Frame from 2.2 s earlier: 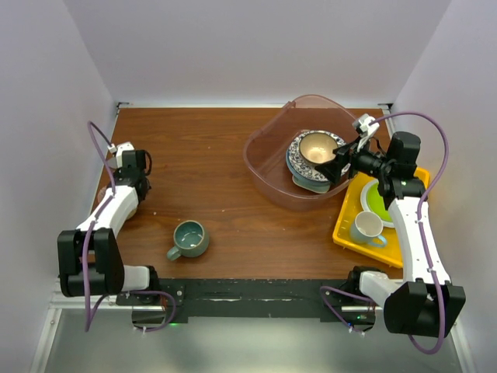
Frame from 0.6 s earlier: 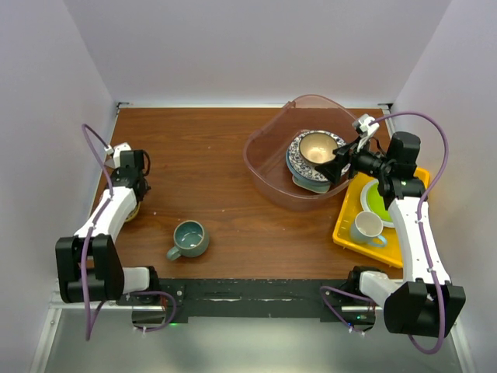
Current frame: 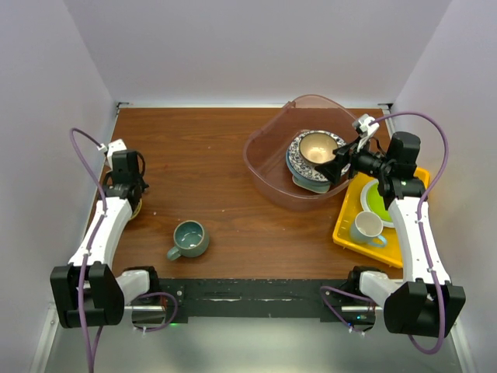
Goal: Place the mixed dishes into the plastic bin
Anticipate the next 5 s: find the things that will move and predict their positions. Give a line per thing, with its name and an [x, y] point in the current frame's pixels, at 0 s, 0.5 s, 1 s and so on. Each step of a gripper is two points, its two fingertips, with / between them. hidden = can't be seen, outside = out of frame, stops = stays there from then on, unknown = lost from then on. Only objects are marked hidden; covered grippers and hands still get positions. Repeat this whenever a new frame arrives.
red patterned bowl: hidden hidden [139, 173] [166, 171] [198, 177] [222, 189] [237, 202] [235, 198] [236, 192] [269, 174] [301, 156]
robot's left gripper: [133, 186]/[133, 185] [135, 177]/[136, 176] [146, 165]/[147, 165] [178, 165]/[179, 165] [210, 173]/[210, 173] [237, 199]/[237, 199] [248, 210]/[249, 211] [248, 207]/[249, 207] [251, 201]/[252, 201] [235, 185]/[257, 206] [194, 167]/[222, 182]
robot's right gripper: [316, 166]/[333, 151] [316, 166]/[333, 151] [316, 166]/[333, 151] [316, 166]/[333, 151] [314, 168]/[329, 152] [279, 170]/[290, 154] [245, 180]/[261, 169] [242, 185]/[256, 174] [245, 181]/[245, 181] [265, 163]/[266, 163] [311, 145]/[311, 145]

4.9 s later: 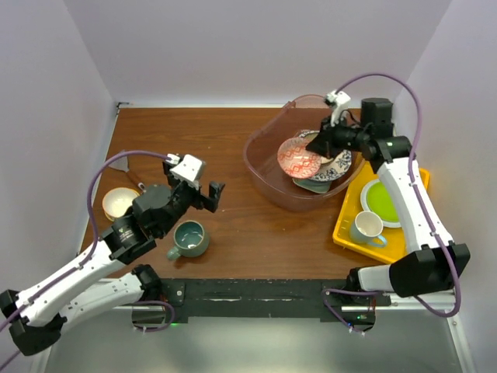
red patterned bowl: [299, 158] [320, 145] [319, 142] [319, 141] [319, 142] [319, 144] stops
robot's left gripper: [197, 167]/[225, 183] [182, 177]/[210, 189] [179, 177]/[207, 188] [178, 177]/[207, 188] [178, 177]/[207, 188] [178, 177]/[207, 188] [178, 177]/[207, 188] [177, 177]/[206, 188] [175, 176]/[204, 187] stops
robot's right gripper: [308, 146]/[308, 146] [331, 135]/[331, 135] [329, 136]/[330, 136] [331, 134]/[332, 134] [331, 137]/[332, 136] [332, 137]/[333, 136] [330, 140]/[338, 138] [327, 143]/[349, 133] [322, 157]/[343, 143] [319, 164]/[338, 149] [318, 165]/[337, 149]

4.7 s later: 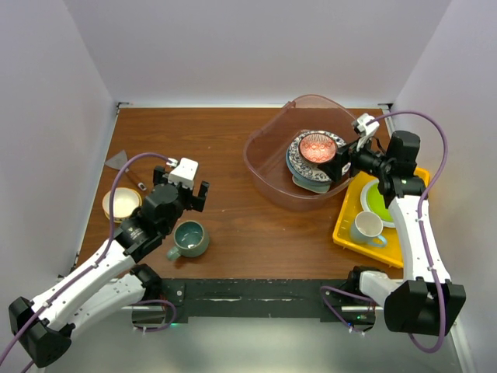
robot's left gripper: [173, 176]/[202, 186] [173, 176]/[202, 186] [173, 176]/[202, 186] [171, 176]/[200, 185] [165, 176]/[195, 183] [153, 175]/[185, 179] [145, 176]/[177, 178] [136, 177]/[168, 176] [132, 181]/[162, 178] [122, 191]/[141, 185] [130, 196]/[138, 193]

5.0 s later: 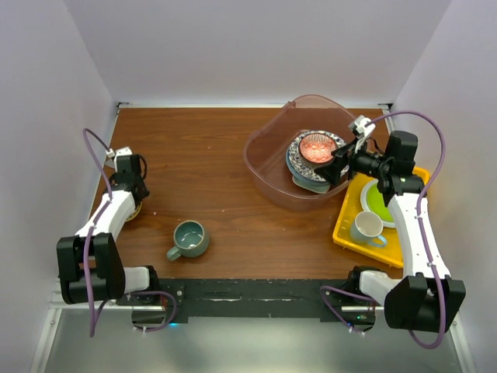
robot's left gripper: [130, 195]/[138, 193] [132, 195]/[136, 193] [132, 195]/[136, 194] [131, 194]/[134, 193] [120, 192]/[130, 187] [103, 194]/[118, 184] [95, 198]/[111, 187] [94, 199]/[109, 188] [91, 204]/[106, 192] [99, 209]/[111, 201] [101, 211]/[110, 205]

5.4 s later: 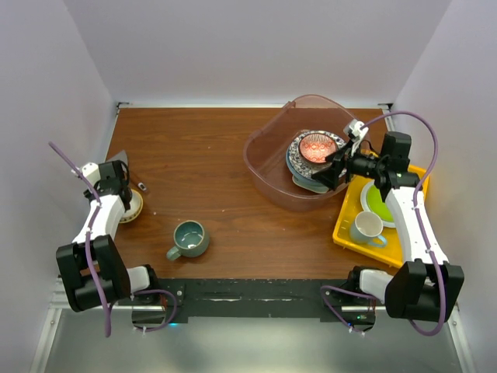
cream bowl with orange rim: [123, 203] [120, 200] [121, 189] [133, 179] [155, 174] [181, 175] [207, 175] [225, 185] [238, 194] [246, 197] [252, 194]
robot's left gripper: [103, 212]/[107, 208] [103, 211]/[104, 210] [102, 203]/[103, 202] [112, 187]/[113, 186] [139, 175]/[140, 175] [173, 172]/[173, 172] [192, 175]/[193, 175] [208, 182]/[209, 182] [222, 192]/[223, 192] [229, 193]/[230, 193] [237, 191]/[238, 191]
robot's right gripper: [312, 175]/[325, 159] [312, 175]/[325, 159] [312, 175]/[325, 159] [312, 176]/[325, 159] [312, 176]/[325, 159] [312, 176]/[325, 159] [311, 176]/[323, 160] [294, 181]/[304, 161] [287, 188]/[298, 168] [285, 190]/[296, 171] [275, 192]/[285, 174]

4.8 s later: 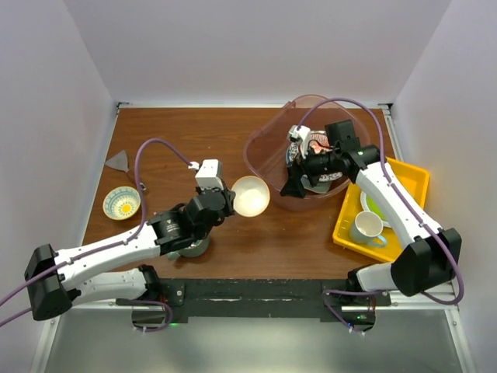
cream bowl with orange rim: [250, 196] [255, 191] [267, 180] [287, 167] [303, 155] [316, 143] [318, 141] [318, 145] stops
robot's left gripper: [232, 192]/[234, 192] [238, 188]/[239, 188] [243, 182]/[244, 182] [226, 182]/[252, 182] [198, 160]/[228, 164] [170, 175]/[201, 181] [161, 182]/[192, 187] [160, 182]/[191, 186] [159, 182]/[191, 186] [161, 184]/[192, 188] [143, 187]/[173, 184]
robot's right gripper: [281, 193]/[291, 175] [269, 190]/[280, 171] [269, 174]/[272, 171] [280, 164]/[282, 162] [326, 142]/[327, 141] [326, 141]/[328, 140] [328, 138]/[331, 137] [325, 140]/[335, 137] [324, 136]/[349, 127] [317, 166]/[337, 152] [314, 170]/[332, 155]

